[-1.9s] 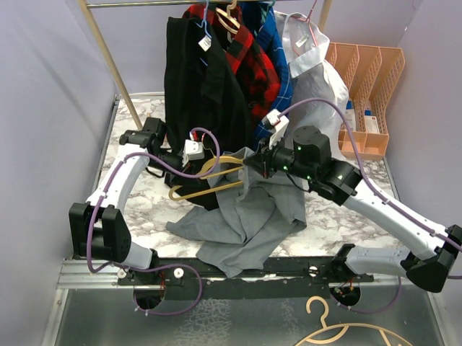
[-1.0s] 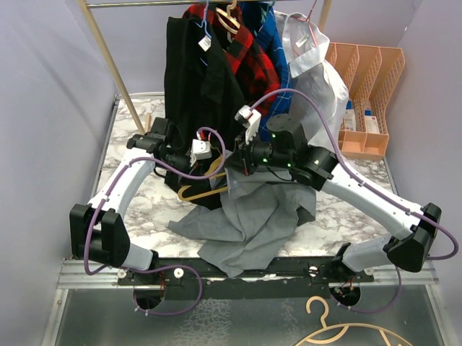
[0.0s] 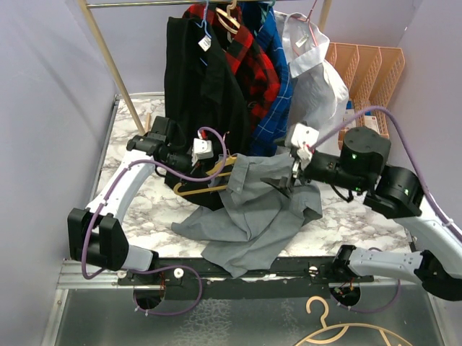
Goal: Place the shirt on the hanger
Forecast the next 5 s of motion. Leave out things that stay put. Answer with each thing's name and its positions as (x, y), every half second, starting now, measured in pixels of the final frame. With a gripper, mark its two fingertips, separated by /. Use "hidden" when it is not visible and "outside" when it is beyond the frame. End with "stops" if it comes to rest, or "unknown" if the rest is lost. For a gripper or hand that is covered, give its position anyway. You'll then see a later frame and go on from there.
grey button-up shirt: (250, 213) (251, 213) (251, 214) (251, 215) (250, 216) (250, 217) (251, 217) (258, 218) (262, 216) stops
yellow hanger with metal hook: (233, 176) (232, 180) (232, 182) (232, 185) (232, 187) (233, 187) (236, 187) (250, 180) (265, 165) (275, 149) (272, 150)
robot's left gripper: (212, 180)/(212, 181) (209, 186)/(209, 187) (209, 188)/(209, 189) (209, 188)/(209, 189) (210, 191)/(210, 192) (212, 192)/(212, 192) (216, 191)/(216, 192) (217, 169)/(218, 193) (212, 146)/(221, 172) (225, 143)/(235, 160) (241, 155)/(245, 172)
robot's right gripper: (260, 176)/(272, 142) (264, 175)/(271, 138) (248, 186)/(249, 156) (258, 199)/(259, 181) (251, 195)/(251, 184) (246, 188)/(247, 187) (237, 185)/(237, 182) (253, 182)/(253, 181) (278, 162)/(280, 161) (286, 154)/(287, 153) (279, 157)/(281, 156)

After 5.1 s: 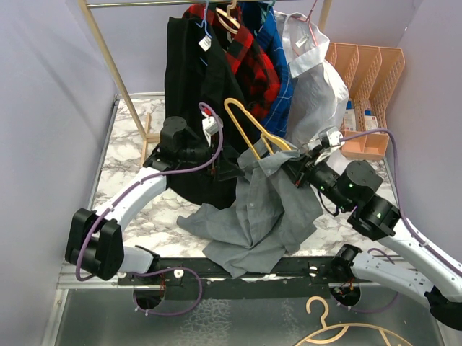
grey button-up shirt: (261, 213) (261, 213) (261, 213) (263, 212) (262, 210) (260, 209) (258, 208) (257, 206) (255, 205) (251, 207) (244, 210)
yellow hanger with metal hook: (271, 151) (272, 150) (272, 152) (273, 163) (273, 169) (271, 168) (269, 165) (268, 162) (263, 164) (254, 169) (245, 169)
robot's left gripper: (240, 155)/(245, 172) (238, 157)/(245, 172) (249, 161)/(249, 161) (229, 146)/(229, 146) (220, 140)/(220, 141) (211, 135)/(211, 135) (209, 133)/(209, 133) (210, 123)/(210, 123) (203, 130)/(203, 130) (212, 158)/(212, 158) (241, 178)/(241, 178)
robot's right gripper: (278, 157)/(279, 156) (279, 157)/(280, 156) (280, 162)/(281, 161) (286, 168)/(287, 167) (288, 179)/(289, 178) (283, 172)/(284, 170) (286, 171)/(287, 169) (289, 169)/(290, 168) (281, 174)/(282, 172) (272, 174)/(273, 173) (256, 175)/(257, 173)

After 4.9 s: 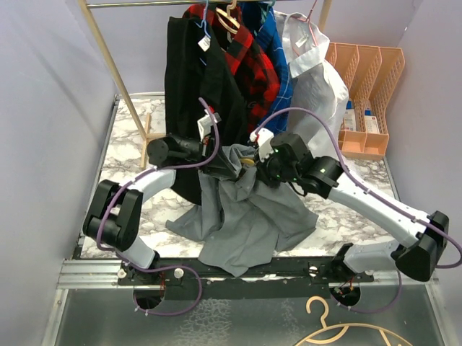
grey button-up shirt: (245, 210) (238, 209) (239, 200) (251, 185) (256, 203) (254, 203) (255, 203) (260, 207) (261, 208) (260, 208) (255, 205)
robot's left gripper: (237, 174)/(237, 174) (247, 208)/(247, 208) (246, 208)/(247, 216) (234, 145)/(239, 178) (221, 146)/(220, 179) (212, 168)/(212, 169) (190, 152)/(189, 168) (186, 163)/(185, 178) (193, 169)/(192, 197) (202, 165)/(206, 184) (198, 156)/(198, 156)
robot's right gripper: (258, 174)/(259, 173) (246, 176)/(247, 175) (252, 168)/(254, 167) (269, 164)/(270, 162) (276, 181)/(277, 179) (270, 184)/(270, 182) (276, 185)/(276, 184) (283, 189)/(284, 187) stops

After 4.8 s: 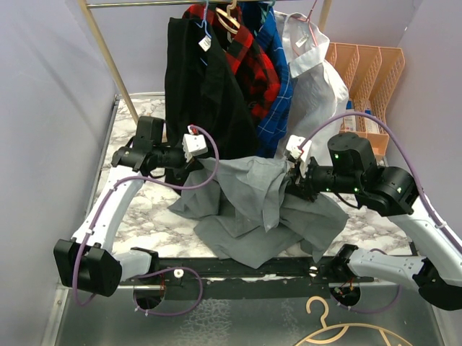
grey button-up shirt: (259, 207) (249, 202) (243, 197) (249, 207) (253, 215) (251, 213) (243, 201) (242, 212) stops
yellow hanger with metal hook: hidden hidden (268, 185) (268, 194) (267, 200) (265, 197) (263, 184) (256, 191) (250, 191) (247, 190) (249, 186)
robot's left gripper: (203, 166)/(203, 166) (186, 155)/(186, 155) (173, 134)/(173, 134) (148, 111)/(158, 129) (156, 130)/(169, 158) (165, 133)/(174, 150) (143, 100)/(164, 119) (157, 125)/(173, 153) (209, 157)/(211, 178) (215, 178)/(215, 190) (214, 183)/(214, 184)
robot's right gripper: (280, 188)/(281, 186) (279, 193)/(280, 191) (273, 189)/(274, 187) (276, 201)/(276, 199) (275, 205)/(275, 203) (275, 205)/(276, 203) (272, 187)/(273, 186) (264, 195)/(265, 193) (260, 195)/(260, 193) (257, 196)/(257, 195) (257, 199)/(258, 192)

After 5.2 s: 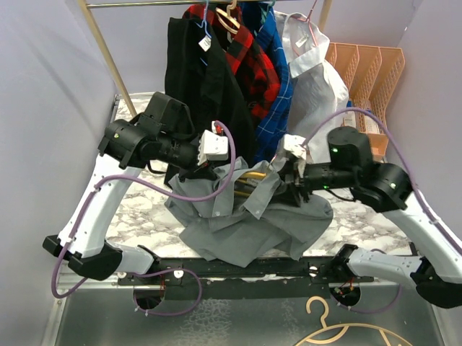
grey button-up shirt: (245, 212) (238, 200) (231, 189) (230, 191) (229, 191) (231, 195) (227, 198) (215, 209) stops
yellow hanger with metal hook: (251, 183) (245, 167) (240, 151) (236, 154) (235, 152) (242, 159) (244, 162) (235, 169) (240, 158) stops
robot's left gripper: (216, 175)/(216, 176) (205, 166)/(205, 167) (190, 154)/(190, 155) (185, 158)/(185, 159) (184, 157)/(184, 158) (183, 160)/(184, 161) (185, 170)/(185, 171) (180, 175)/(180, 176) (198, 162)/(198, 163) stops
robot's right gripper: (267, 199)/(268, 187) (285, 201)/(287, 191) (293, 192)/(300, 180) (286, 179)/(295, 167) (293, 176)/(294, 175) (317, 164)/(318, 164) (314, 143)/(315, 143) (290, 175)/(308, 151) (263, 146)/(282, 136) (268, 136)/(282, 134) (260, 134)/(261, 134)

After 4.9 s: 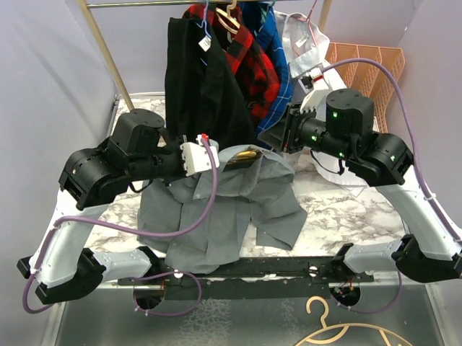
grey button-up shirt: (218, 208) (218, 210) (222, 212) (220, 212) (219, 213) (219, 214) (218, 216) (218, 217) (233, 213) (245, 202) (245, 201)
yellow hanger with metal hook: (238, 159) (240, 164) (248, 172) (247, 171) (247, 175) (246, 178) (246, 181) (246, 185) (248, 176) (258, 158) (255, 154)
robot's left gripper: (197, 163)/(197, 164) (199, 167)/(199, 168) (203, 173)/(203, 174) (206, 170)/(206, 171) (201, 177)/(201, 178) (197, 179)/(197, 180) (194, 184)/(194, 185) (188, 187)/(189, 188) (194, 173)/(194, 174) (205, 132)/(208, 139) (165, 92)/(175, 101)
robot's right gripper: (260, 135)/(263, 134) (255, 149)/(255, 148) (253, 172)/(251, 160) (312, 191)/(323, 147) (280, 202)/(290, 172) (271, 195)/(280, 165) (267, 199)/(274, 172) (267, 189)/(267, 188) (288, 193)/(288, 192) (307, 187)/(307, 186) (304, 191)/(305, 190)

